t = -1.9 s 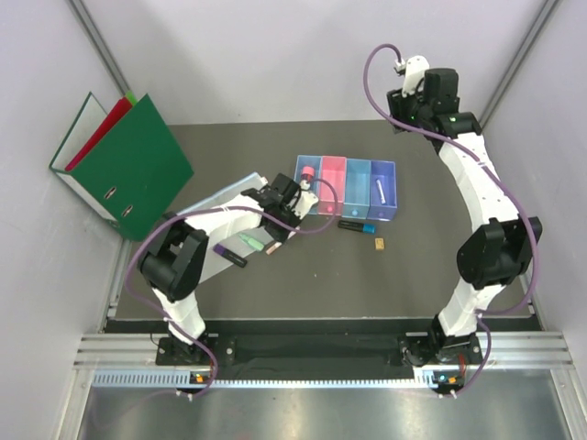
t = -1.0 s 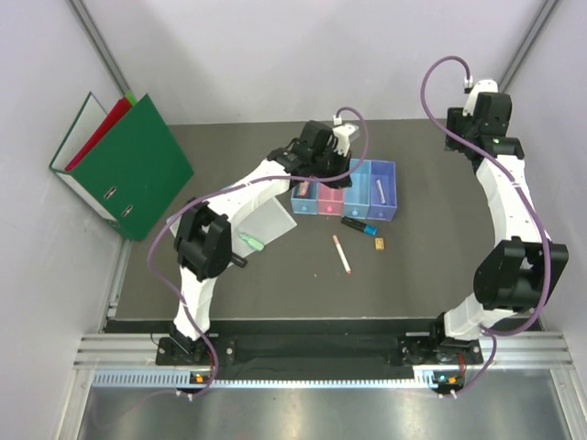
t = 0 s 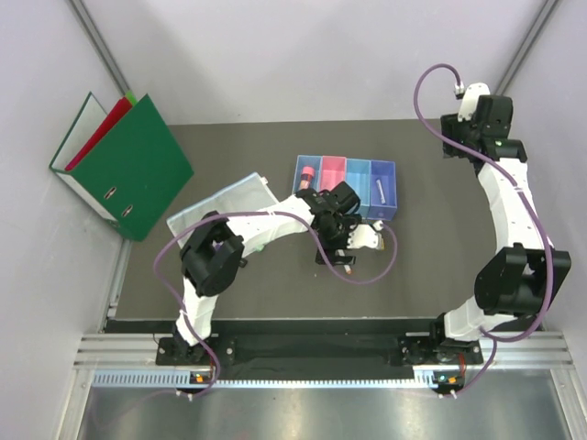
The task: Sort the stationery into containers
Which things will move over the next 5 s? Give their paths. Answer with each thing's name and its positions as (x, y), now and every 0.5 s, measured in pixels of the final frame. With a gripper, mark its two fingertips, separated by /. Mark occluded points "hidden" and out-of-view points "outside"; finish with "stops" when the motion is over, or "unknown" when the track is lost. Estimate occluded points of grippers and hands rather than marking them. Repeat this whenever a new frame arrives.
white pen with peach ends: (341, 254) (341, 254) hidden hidden hidden hidden hidden hidden (364, 220) (369, 203) (381, 180)
robot's left gripper: (337, 238)/(332, 265) (326, 241)/(320, 268) (344, 244)/(324, 264) (350, 248)/(325, 258) (346, 248)/(329, 254) (335, 254)/(335, 254) (344, 254)/(344, 254) (354, 237)/(354, 237) (359, 222)/(359, 222) (360, 203)/(360, 203) (375, 188)/(375, 188)
robot's right gripper: (448, 146)/(472, 142) (446, 150)/(469, 146) (446, 151)/(470, 147) (442, 154)/(466, 150) (441, 154)/(465, 149) (441, 153)/(465, 149) (445, 151)/(470, 147) (473, 149)/(499, 148) (486, 150)/(514, 150) (485, 160)/(513, 160) (487, 160)/(514, 161)

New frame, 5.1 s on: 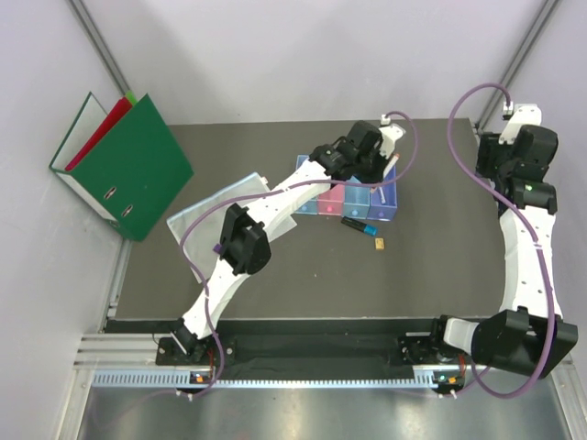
white pen with peach ends: (385, 173) (384, 169) (383, 176) (380, 187) stops
robot's left gripper: (379, 179)/(379, 179) (382, 174)/(382, 174) (381, 182)/(381, 182) (376, 182)/(388, 187) (363, 162)/(382, 175) (271, 157)/(293, 182) (229, 202)/(250, 225) (240, 220)/(248, 246) (254, 219)/(251, 244) (251, 229)/(246, 250) (248, 239)/(247, 242)
robot's right gripper: (486, 161)/(514, 162) (485, 166)/(512, 167) (484, 168)/(511, 169) (484, 168)/(510, 169) (480, 167)/(508, 168) (446, 173)/(485, 163) (427, 184)/(463, 166) stops

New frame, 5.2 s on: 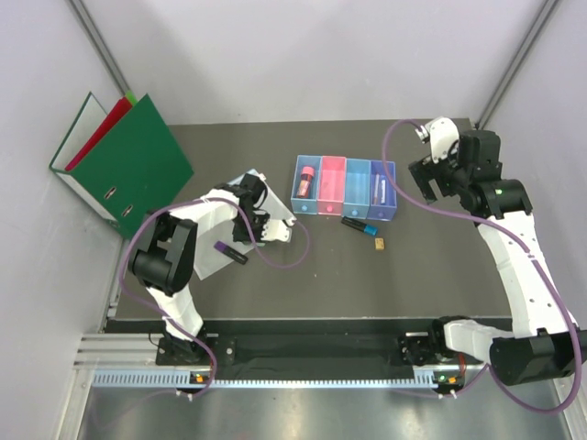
light green highlighter: hidden hidden (318, 187) (335, 177) (334, 174) (331, 181) (329, 189) stops
robot's left gripper: (249, 239)/(248, 243) (271, 211)/(272, 216) (319, 189)/(322, 193) (335, 180)/(339, 183) (330, 177)/(334, 179) (326, 176)/(334, 181) (321, 173)/(330, 183) (262, 228)/(258, 248) (246, 250)/(233, 266) (240, 252)/(228, 264) (235, 256)/(230, 262)
robot's right gripper: (426, 185)/(462, 165) (428, 184)/(464, 164) (426, 191)/(463, 177) (410, 209)/(443, 193) (409, 210)/(441, 194) (404, 214)/(436, 197) (405, 214)/(436, 197) (403, 214)/(434, 195) (405, 210)/(437, 192) stops

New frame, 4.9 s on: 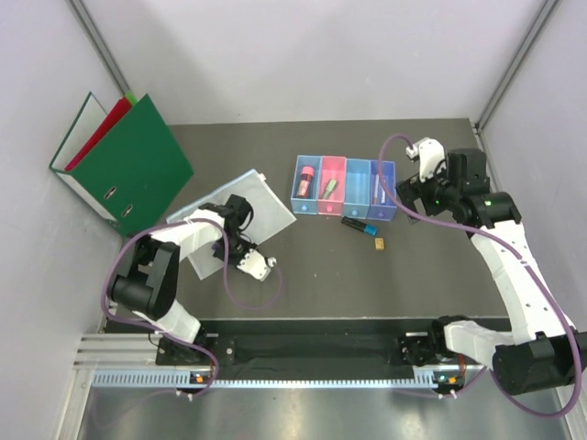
black highlighter with purple cap: (229, 253) hidden (336, 193) (346, 188) (359, 180) (357, 184) (359, 187) stops
translucent zip pouch: (230, 223) (230, 223) (230, 223) (230, 223) (230, 223) (230, 223) (230, 223) (229, 221) (227, 216) (224, 211) (221, 206)
robot's left gripper: (235, 256)/(230, 263) (252, 232)/(248, 239) (316, 191)/(317, 199) (362, 170)/(366, 175) (361, 173)/(366, 176) (357, 174)/(364, 178) (354, 170)/(367, 181) (310, 145)/(317, 173) (287, 214)/(282, 238) (278, 234)/(272, 257) (279, 227)/(272, 249)
robot's right gripper: (404, 207)/(435, 189) (405, 203)/(437, 184) (422, 197)/(459, 182) (424, 198)/(461, 186) (422, 199)/(459, 186) stops

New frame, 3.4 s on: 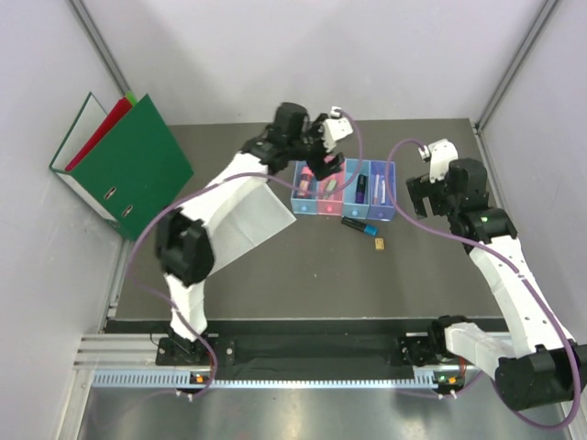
translucent zip pouch: (230, 223) (227, 217) (225, 212) (222, 207) (219, 202) (216, 197) (213, 191) (212, 187) (215, 196) stops
robot's left gripper: (330, 145)/(340, 169) (288, 204)/(285, 229) (279, 235)/(272, 257) (279, 230)/(272, 251) (268, 209)/(266, 230) (259, 171)/(263, 193) (247, 151)/(253, 173) (241, 147)/(249, 168) (267, 152)/(274, 175) (278, 141)/(290, 163) (289, 166)/(305, 180)
robot's right gripper: (420, 199)/(457, 187) (420, 198)/(456, 185) (420, 196)/(457, 183) (420, 196)/(457, 183) (419, 197)/(455, 184) (418, 197)/(455, 184) (417, 198)/(453, 185) (417, 192)/(454, 179) (417, 190)/(453, 177) (414, 188)/(450, 176) (389, 182)/(418, 175)

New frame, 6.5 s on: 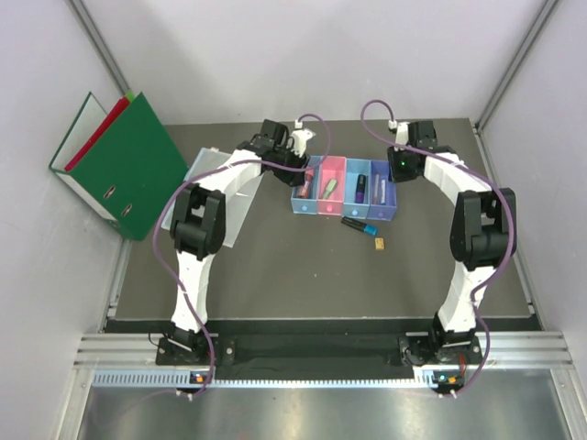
white pen with peach ends: (376, 189) (369, 204) (364, 206) (366, 209) (367, 217) (366, 220) (364, 214) (363, 208) (365, 204) (368, 206) (369, 206)
light green highlighter: (329, 189) (321, 194) (316, 199) (317, 207) (317, 216) (316, 220) (314, 213) stops
black highlighter with purple cap: (360, 189) (353, 199) (348, 203) (350, 208) (350, 215) (349, 219) (347, 213) (346, 208) stops
blue, pink and purple organizer tray: (344, 187) (335, 195) (329, 199) (331, 204) (333, 213) (332, 216) (329, 210) (329, 205) (331, 205) stops
black highlighter with blue cap: (359, 225) (355, 238) (355, 238) (355, 242) (355, 249) stops
small yellow eraser: (380, 244) (380, 244) (380, 244) (380, 244) (381, 250) (381, 256) stops
tube with pink cap: (305, 181) (298, 183) (292, 190) (291, 202) (292, 210) (290, 214) (289, 207) (289, 204) (293, 207) stops
white pen with blue cap: (383, 191) (378, 206) (373, 207) (375, 210) (377, 217) (377, 220) (374, 215) (373, 209) stops
robot's left gripper: (296, 179)/(304, 185) (291, 180)/(292, 180) (285, 187)/(286, 187) (285, 200)/(286, 200) (285, 211)/(286, 211) (283, 215)/(284, 215) (282, 205)/(283, 206) (281, 203)/(282, 203) (278, 198)/(291, 208) (280, 198)/(294, 210) (274, 198)/(286, 211)
robot's right gripper: (389, 180)/(394, 179) (386, 183)/(391, 182) (381, 184)/(384, 183) (380, 185)/(383, 184) (381, 192)/(383, 191) (380, 195)/(382, 194) (378, 190)/(381, 188) (376, 183)/(378, 182) (365, 184)/(377, 177) (356, 173)/(371, 164) (362, 180)/(377, 171)

